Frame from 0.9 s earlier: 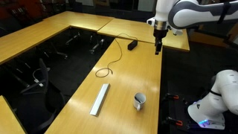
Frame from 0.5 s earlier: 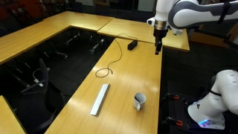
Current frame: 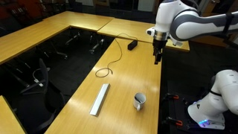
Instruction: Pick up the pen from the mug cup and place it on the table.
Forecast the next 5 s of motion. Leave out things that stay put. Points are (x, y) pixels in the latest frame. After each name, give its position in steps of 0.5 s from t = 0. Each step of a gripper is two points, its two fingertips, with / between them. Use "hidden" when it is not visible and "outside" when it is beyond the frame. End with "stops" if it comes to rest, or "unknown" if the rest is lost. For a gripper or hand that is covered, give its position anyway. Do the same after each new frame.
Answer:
gripper: (154, 55)/(155, 63) (154, 75)/(157, 84) (156, 83)/(160, 93) (156, 83)/(160, 93) (152, 83)/(156, 92) (147, 88)/(149, 95) (144, 91)/(145, 97) (143, 93)/(144, 98) (141, 95)/(142, 100) (140, 96)/(140, 100) (137, 97)/(137, 101)

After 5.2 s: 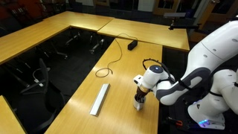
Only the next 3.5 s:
black pen: (138, 100) (138, 100) (137, 96) (138, 90) (139, 83) (132, 83) (128, 86) (129, 85)
gripper: (136, 98)/(137, 101) (136, 99)/(136, 100) (135, 92)/(135, 94) (139, 85)/(139, 86) (135, 82)/(136, 84) (132, 81)/(132, 82) (128, 81)/(129, 84) (126, 79)/(128, 87)

